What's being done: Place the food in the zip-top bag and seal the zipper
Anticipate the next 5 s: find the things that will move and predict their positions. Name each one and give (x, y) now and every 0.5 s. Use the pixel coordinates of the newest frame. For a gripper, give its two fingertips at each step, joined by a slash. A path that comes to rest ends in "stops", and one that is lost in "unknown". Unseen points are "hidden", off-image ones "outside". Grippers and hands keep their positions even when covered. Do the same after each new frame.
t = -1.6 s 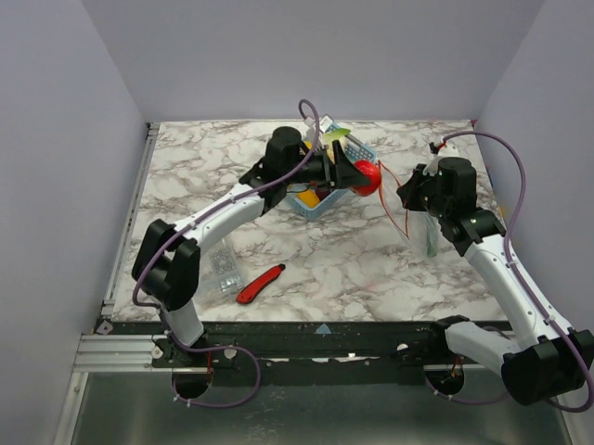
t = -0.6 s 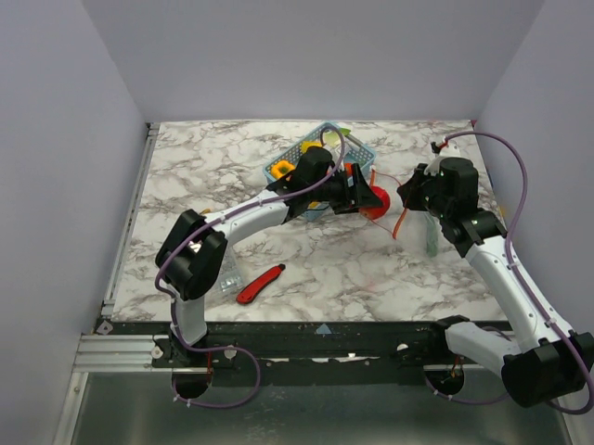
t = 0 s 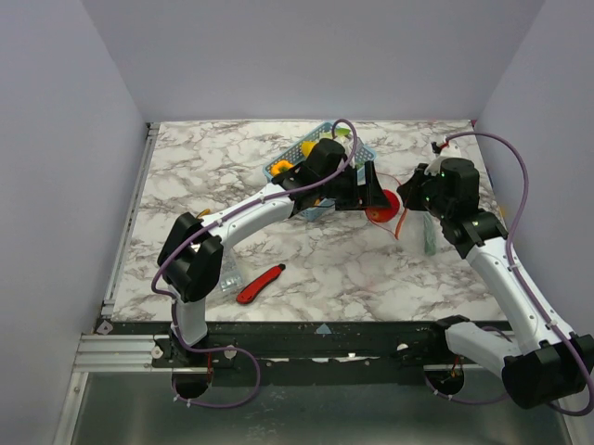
red apple: (382, 206) (401, 217) (418, 227) stops
yellow lemon: (315, 152) (316, 153) (316, 153) (316, 153) (317, 153) (318, 154) (317, 153) (319, 153) (346, 181) (379, 209) (383, 207)
robot's left gripper: (367, 208)/(390, 205) (365, 209)/(388, 208) (337, 186)/(360, 188) (303, 166)/(329, 163) (303, 154)/(323, 138) (306, 161)/(321, 145) (307, 159)/(319, 147) (307, 151)/(319, 139) (336, 179)/(349, 171) (372, 209)/(385, 203) (378, 209)/(390, 201)

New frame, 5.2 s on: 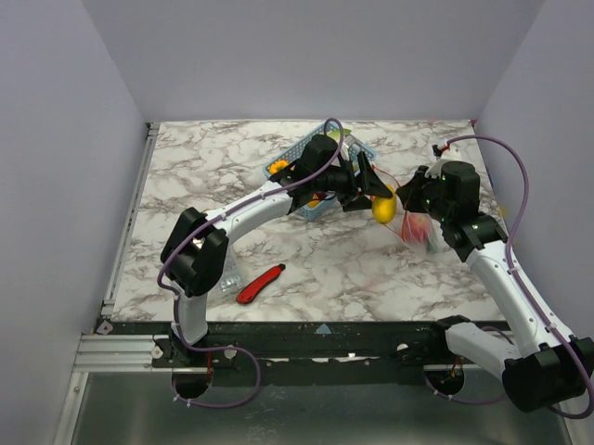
yellow lemon: (384, 205) (395, 219) stops
purple onion: (327, 188) (327, 188) (327, 188) (327, 188) (327, 188) (327, 188) (327, 188) (325, 188) (327, 187) (347, 197) (372, 213)
orange carrot: (336, 172) (336, 172) (336, 172) (336, 172) (336, 172) (336, 172) (336, 172) (337, 175) (337, 183) stops
robot's left gripper: (376, 205)/(391, 194) (370, 202)/(389, 192) (339, 180)/(358, 175) (308, 177)/(331, 173) (302, 178)/(325, 178) (311, 183)/(333, 181) (316, 186)/(338, 182) (318, 185)/(335, 181) (316, 174)/(334, 172) (339, 194)/(354, 192) (364, 204)/(378, 201)

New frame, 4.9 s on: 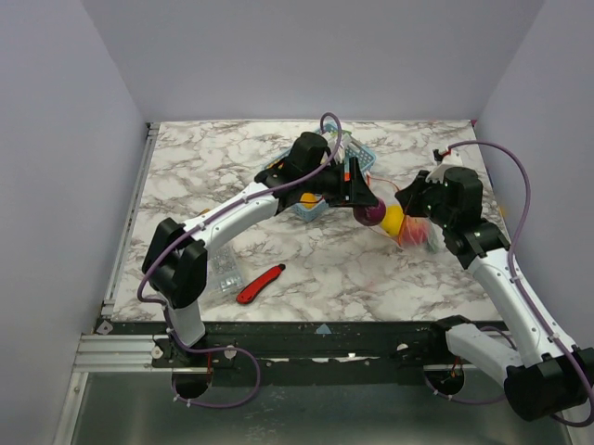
purple onion: (369, 211) (380, 219) (401, 232) (421, 244) stops
orange-yellow oval fruit: (305, 198) hidden hidden hidden (305, 198) (305, 198) (305, 198) (305, 198) (302, 198) (308, 195) (326, 190)
robot's left gripper: (363, 204)/(377, 202) (377, 209)/(391, 206) (379, 216)/(399, 215) (370, 212)/(390, 212) (334, 186)/(358, 190) (303, 181)/(327, 187) (299, 190)/(321, 197) (297, 194)/(314, 200) (292, 198)/(309, 203) (295, 181)/(314, 185) (317, 180)/(334, 182)

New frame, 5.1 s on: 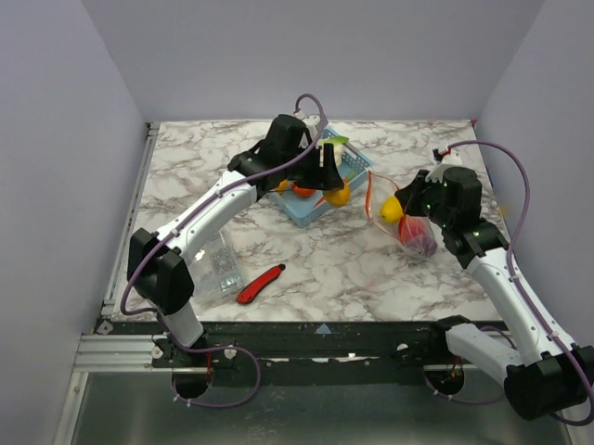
red apple: (411, 229) (411, 229) (411, 229) (411, 229) (411, 229) (410, 229) (408, 229) (399, 232) (388, 226) stops
purple onion: (421, 244) (421, 244) (421, 244) (421, 244) (421, 244) (421, 244) (421, 244) (411, 249) (393, 246) (386, 245) (388, 249)
orange-yellow oval fruit: (336, 193) (346, 209) (319, 239) (298, 257) (298, 260) (303, 263) (307, 266) (313, 270) (312, 261) (353, 204) (377, 191)
clear zip-top bag with orange zipper: (401, 217) (401, 217) (401, 217) (401, 217) (401, 217) (400, 217) (399, 217) (395, 217) (392, 208) (386, 209) (387, 215)
robot's left gripper: (327, 183)/(343, 185) (371, 192)/(373, 192) (355, 197)/(368, 198) (285, 235)/(313, 237) (283, 249)/(311, 251) (302, 252)/(309, 252) (300, 244)/(327, 248) (301, 263)/(326, 269) (305, 258)/(322, 263) (349, 202)/(365, 209) (385, 180)/(400, 184)
robot's right gripper: (397, 192)/(397, 192) (398, 192)/(398, 192) (398, 192)/(398, 192) (397, 192)/(397, 192) (397, 193)/(397, 193) (397, 193)/(397, 193) (397, 192)/(397, 192) (407, 185)/(407, 185) (413, 180)/(413, 180) (402, 193)/(402, 193) (399, 192)/(399, 192)

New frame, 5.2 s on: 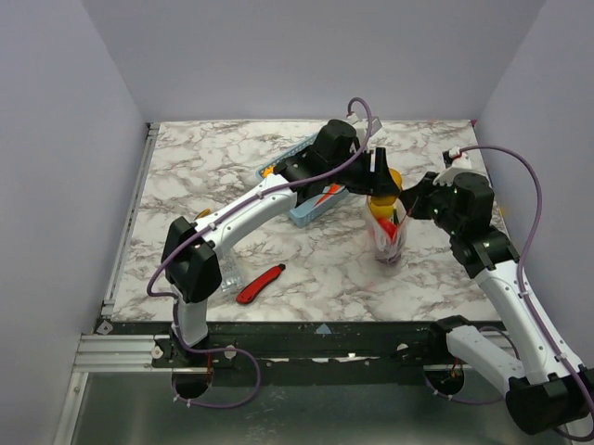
orange-yellow oval fruit: (387, 186) (386, 207) (391, 227) (392, 228) (394, 228) (393, 228) (392, 227) (392, 227) (392, 227) stops
yellow bell pepper: (276, 179) (276, 179) (276, 179) hidden (276, 179) (276, 179) (276, 179) (280, 177) (311, 172) (363, 189) (382, 212)
robot's left gripper: (382, 188)/(398, 191) (372, 197)/(394, 199) (361, 190)/(384, 193) (314, 174)/(339, 178) (278, 158)/(306, 167) (271, 162)/(297, 175) (265, 171)/(288, 184) (268, 172)/(289, 182) (295, 154)/(318, 159) (358, 186)/(374, 192) (371, 197)/(388, 201)

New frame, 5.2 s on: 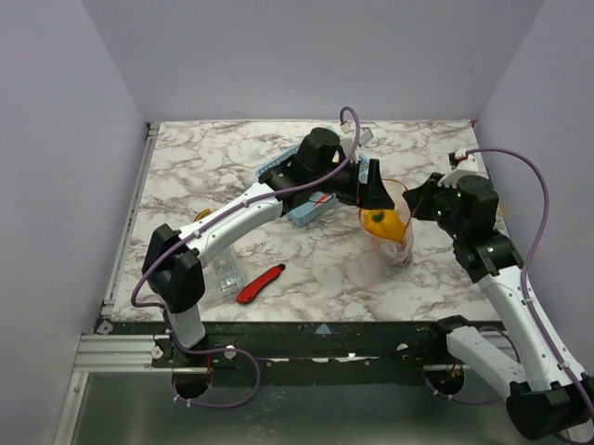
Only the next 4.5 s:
purple onion: (399, 254) (404, 253) (409, 254) stops
yellow bell pepper: (383, 223) (383, 232) (385, 237) (388, 235) (389, 236) (388, 236) stops
small orange pumpkin: hidden hidden (306, 184) (306, 184) (301, 186) (286, 191) (280, 194) stops
robot's left gripper: (373, 199)/(394, 205) (362, 196)/(385, 205) (326, 154)/(352, 153) (313, 150)/(336, 137) (314, 159)/(331, 140) (296, 180)/(314, 161) (302, 159)/(322, 142) (307, 158)/(321, 145) (315, 154)/(317, 153) (317, 147)/(318, 146)

